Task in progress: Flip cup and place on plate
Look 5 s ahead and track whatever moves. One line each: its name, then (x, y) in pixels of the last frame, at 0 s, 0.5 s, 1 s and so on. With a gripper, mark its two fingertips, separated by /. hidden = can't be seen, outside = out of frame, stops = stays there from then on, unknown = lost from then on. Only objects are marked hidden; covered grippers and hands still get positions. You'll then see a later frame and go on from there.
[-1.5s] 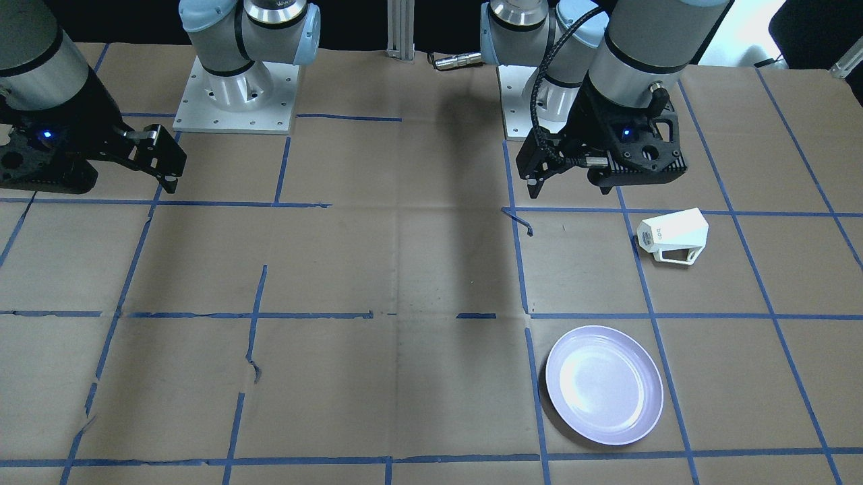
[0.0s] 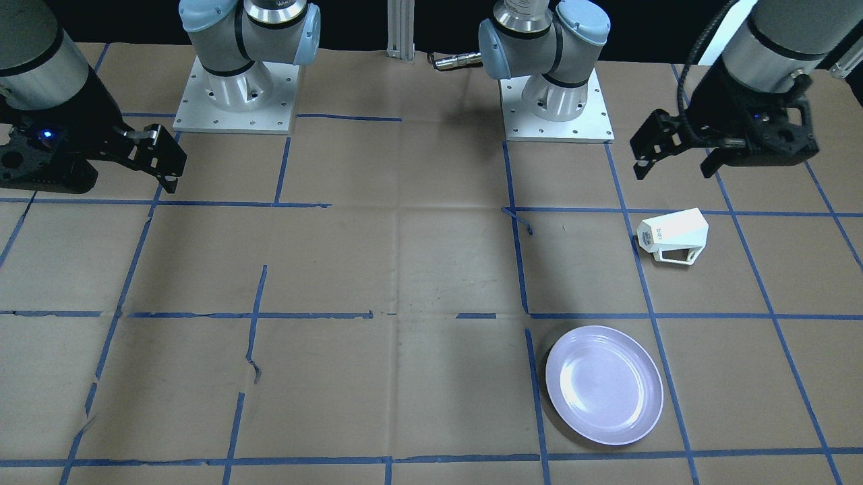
white faceted cup with handle: (674, 236) (674, 236) (674, 236) (674, 236) (674, 236) (674, 236) (674, 235) (675, 235) (675, 234) (696, 218) (715, 202)
robot's left gripper: (700, 175)/(639, 176) (803, 164)/(748, 159) (816, 173)/(772, 161) (776, 201)/(754, 183) (731, 227)/(727, 204) (704, 233)/(711, 209) (693, 227)/(707, 203) (690, 225)/(700, 210) (695, 219)/(696, 218) (707, 208)/(708, 207) (746, 181)/(747, 180)

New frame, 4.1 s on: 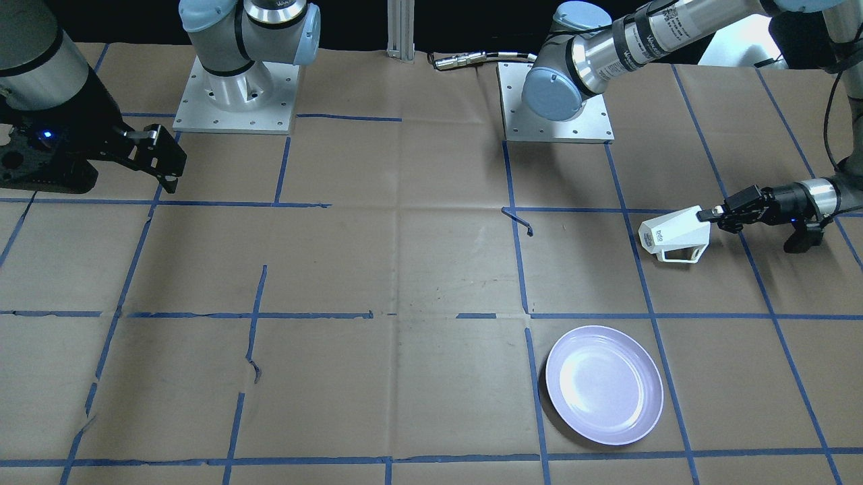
white faceted cup with handle: (676, 234) (699, 216) (715, 200) (715, 190) (684, 247) (658, 288) (633, 327) (613, 357) stops
robot's left gripper: (696, 218)/(696, 217) (712, 204)/(713, 203) (748, 178)/(749, 177) (740, 169)/(740, 168) (691, 224)/(689, 224) (650, 287)/(648, 287) (619, 331)/(617, 330) (604, 342)/(602, 342) (602, 352)/(600, 352) (618, 356)/(589, 352) (654, 327)/(592, 317)

